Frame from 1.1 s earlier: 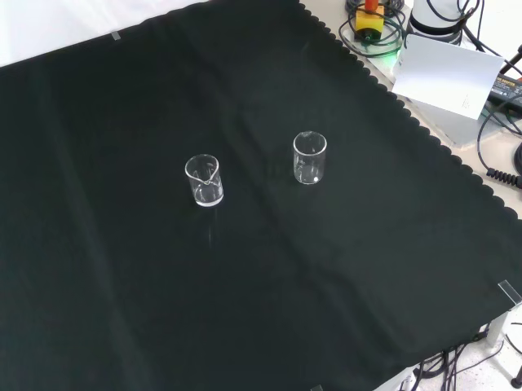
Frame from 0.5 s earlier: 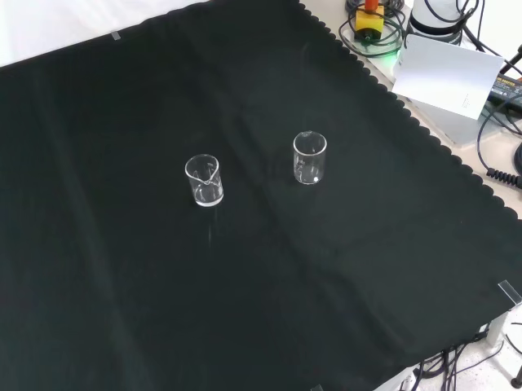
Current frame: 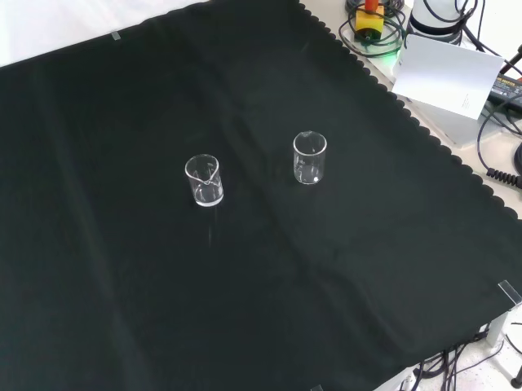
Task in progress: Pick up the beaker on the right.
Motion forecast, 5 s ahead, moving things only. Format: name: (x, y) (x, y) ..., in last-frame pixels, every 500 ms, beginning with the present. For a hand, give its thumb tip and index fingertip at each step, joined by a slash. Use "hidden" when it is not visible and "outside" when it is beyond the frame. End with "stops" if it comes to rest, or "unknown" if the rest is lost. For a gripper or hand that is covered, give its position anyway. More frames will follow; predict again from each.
white robot hand: outside outside outside (227, 78)/(168, 71) (226, 102)/(168, 99) (225, 132)/(168, 135) (227, 148)/(169, 153) (229, 159)/(170, 167) (230, 169)/(172, 179) (230, 174)/(175, 184) (230, 178)/(175, 189)

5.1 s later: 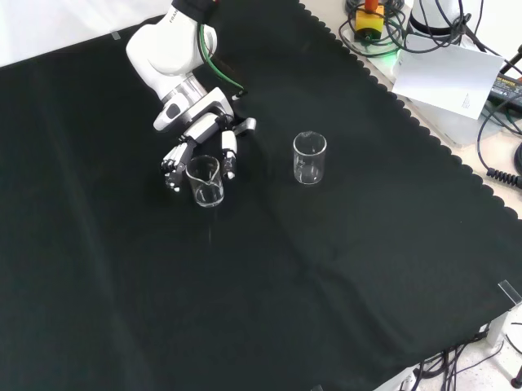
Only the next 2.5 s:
clear glass beaker: (206, 181) (204, 181) (200, 181) (198, 170) (199, 151) (199, 132)
white robot hand: (230, 178)/(175, 190) (227, 182)/(178, 192) (223, 183)/(179, 192) (222, 174)/(177, 181) (223, 158)/(176, 161) (224, 141)/(174, 141)

